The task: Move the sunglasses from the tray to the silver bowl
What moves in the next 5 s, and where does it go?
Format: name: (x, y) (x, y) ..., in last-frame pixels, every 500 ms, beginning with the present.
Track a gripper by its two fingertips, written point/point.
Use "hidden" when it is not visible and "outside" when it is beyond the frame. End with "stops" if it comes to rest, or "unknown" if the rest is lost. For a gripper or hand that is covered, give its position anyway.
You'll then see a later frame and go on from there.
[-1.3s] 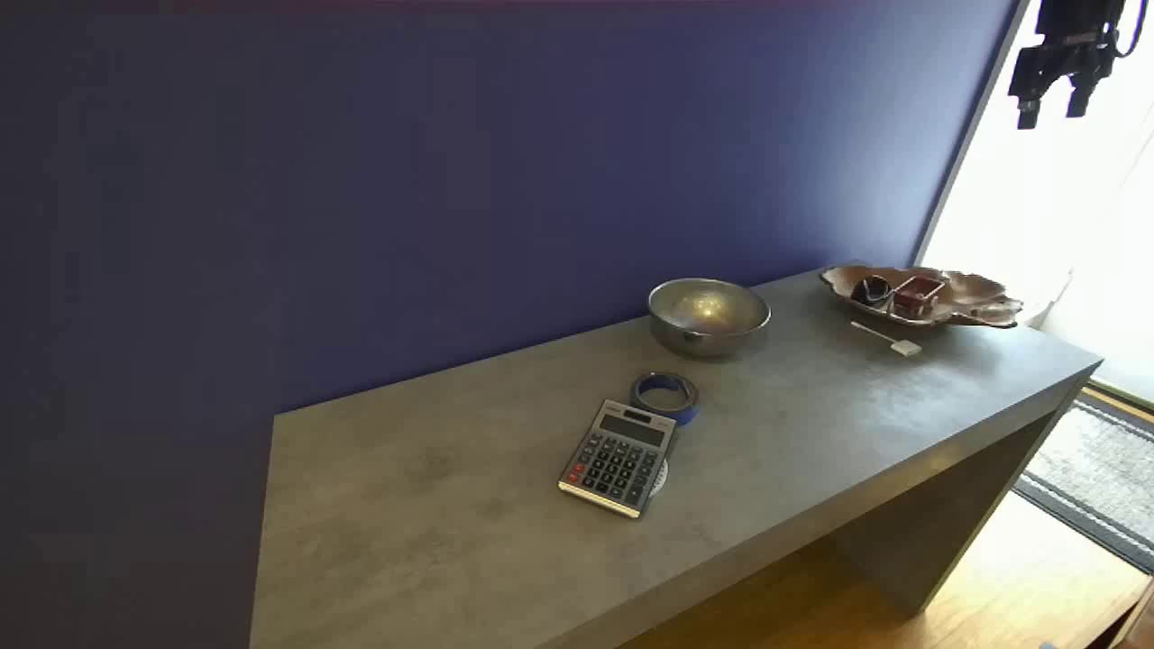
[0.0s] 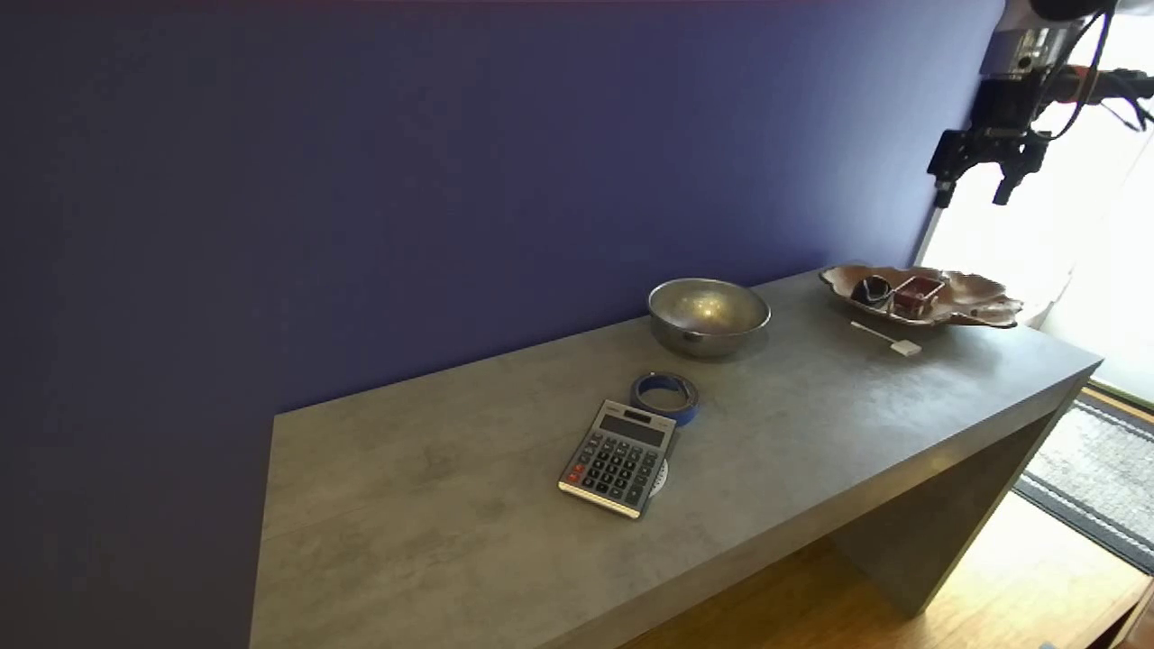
black sunglasses: (871, 292) (871, 292) (871, 292) (871, 292) (871, 292) (871, 292) (870, 292) (869, 292) (868, 281) (832, 235) (776, 240)
gripper: (996, 205)/(942, 208) (976, 257)/(926, 264) (937, 260)/(885, 259) (892, 283)/(842, 268) (865, 289)/(822, 272) (875, 291)/(832, 275) (889, 297)/(847, 286) (871, 296)/(853, 293) (860, 288)/(857, 288) (828, 235)/(825, 234) (757, 252)/(755, 251)

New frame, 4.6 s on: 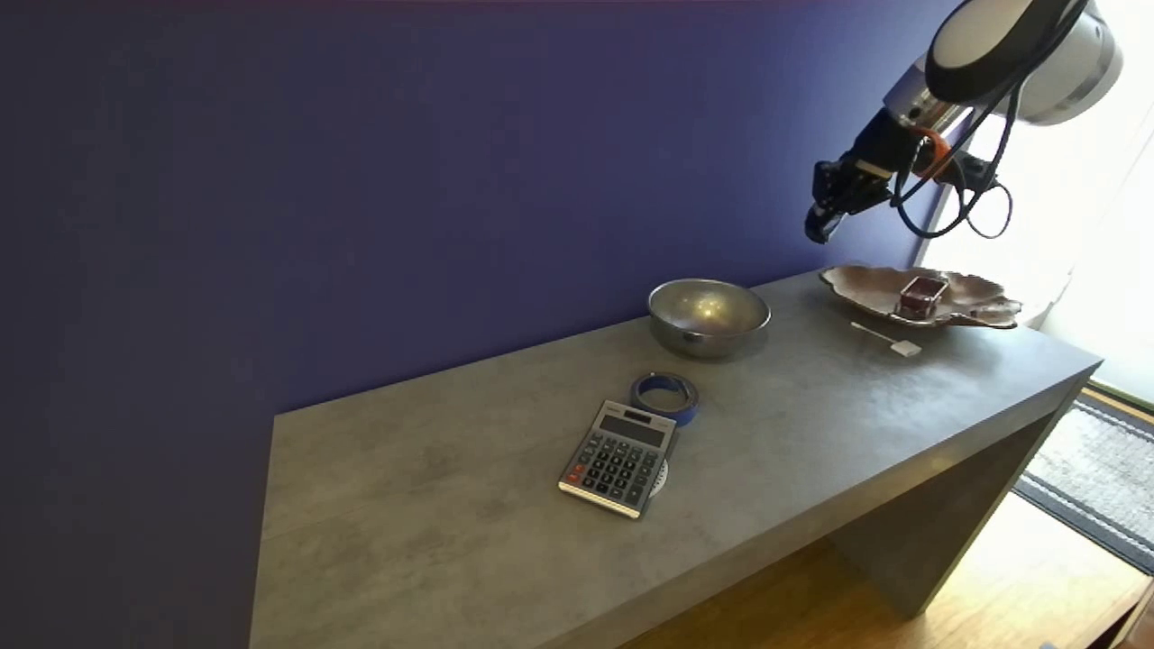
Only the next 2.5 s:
black sunglasses: (822, 224) (765, 244) (728, 275) (703, 298) (694, 310) (691, 315)
gripper: (811, 228)/(808, 228) (756, 255)/(753, 254) (736, 288)/(733, 287) (688, 291)/(685, 290) (697, 329)/(686, 326) (742, 289)/(709, 277)

